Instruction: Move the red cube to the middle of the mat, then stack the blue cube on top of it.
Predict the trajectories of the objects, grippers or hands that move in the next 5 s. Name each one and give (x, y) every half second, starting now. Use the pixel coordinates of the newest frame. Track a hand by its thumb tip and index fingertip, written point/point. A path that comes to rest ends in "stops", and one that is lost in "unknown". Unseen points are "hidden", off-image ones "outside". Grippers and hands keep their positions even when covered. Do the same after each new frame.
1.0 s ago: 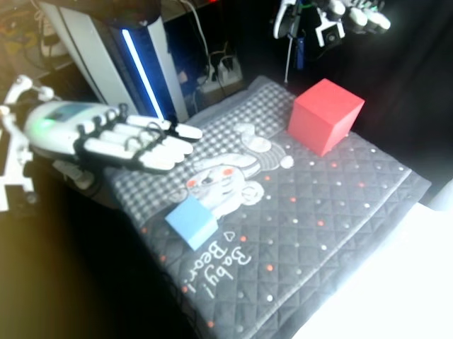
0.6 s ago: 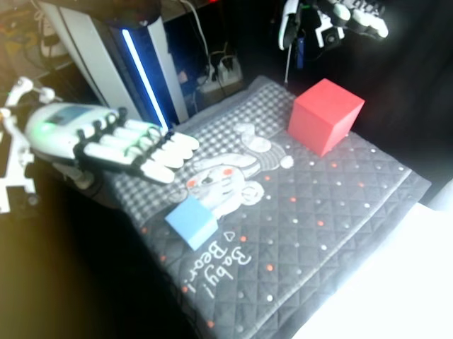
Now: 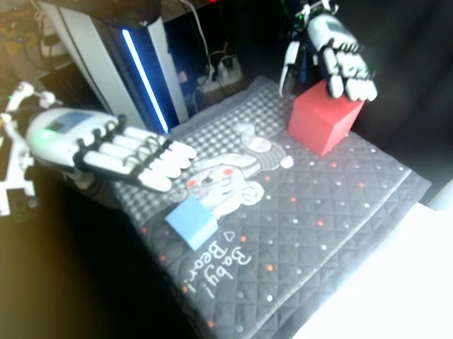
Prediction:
red cube: (326, 117) (323, 115) (313, 103) (292, 125) (274, 142) (264, 152) stops
blue cube: (192, 222) (192, 222) (192, 222) (192, 222) (192, 222) (192, 222) (192, 222) (192, 222) (191, 222) (187, 221) (193, 206)
left robot hand: (159, 141)/(196, 154) (162, 143)/(200, 155) (163, 145)/(200, 157) (162, 147)/(199, 160) (160, 149)/(198, 161) (163, 157)/(203, 170) (173, 174)/(215, 190) (184, 190)/(228, 210) (187, 197)/(229, 217) (181, 202)/(214, 220) (182, 192)/(214, 201)
right robot hand: (281, 96)/(336, 97) (291, 106)/(331, 123) (278, 82)/(309, 85) (251, 88)/(283, 102) (231, 88)/(269, 111) (225, 82)/(273, 102) (244, 68)/(304, 67) (262, 55)/(335, 33) (273, 50)/(352, 17) (276, 51)/(354, 18) (278, 52)/(355, 20)

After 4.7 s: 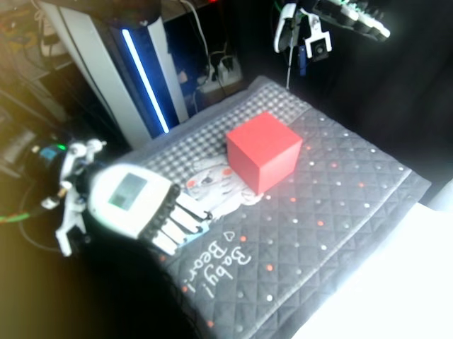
blue cube: (185, 220) (198, 196) (211, 172) (236, 139) (257, 117) (263, 118) (265, 124) (265, 125) (264, 123) (271, 117) (275, 120)
left robot hand: (179, 203)/(207, 221) (184, 185)/(218, 187) (188, 166)/(229, 153) (209, 144)/(257, 119) (229, 130)/(277, 100) (237, 131)/(284, 102) (239, 134)/(289, 107) (240, 135)/(289, 107) (238, 133)/(287, 105) (243, 129)/(293, 98) (248, 130)/(299, 101)
right robot hand: (277, 52)/(355, 19) (278, 53)/(356, 20) (280, 54)/(357, 21) (283, 57)/(358, 27) (282, 58)/(356, 31) (283, 59)/(353, 35) (287, 62)/(352, 40) stops

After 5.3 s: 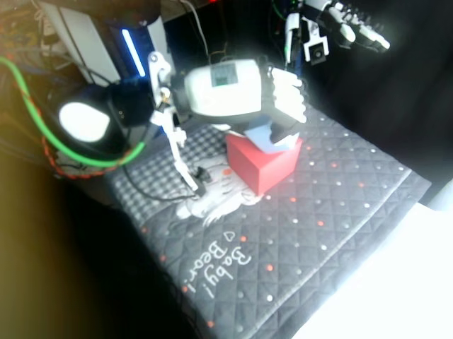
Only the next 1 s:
left robot hand: (246, 136)/(295, 109) (244, 120)/(311, 95) (237, 114)/(308, 80)

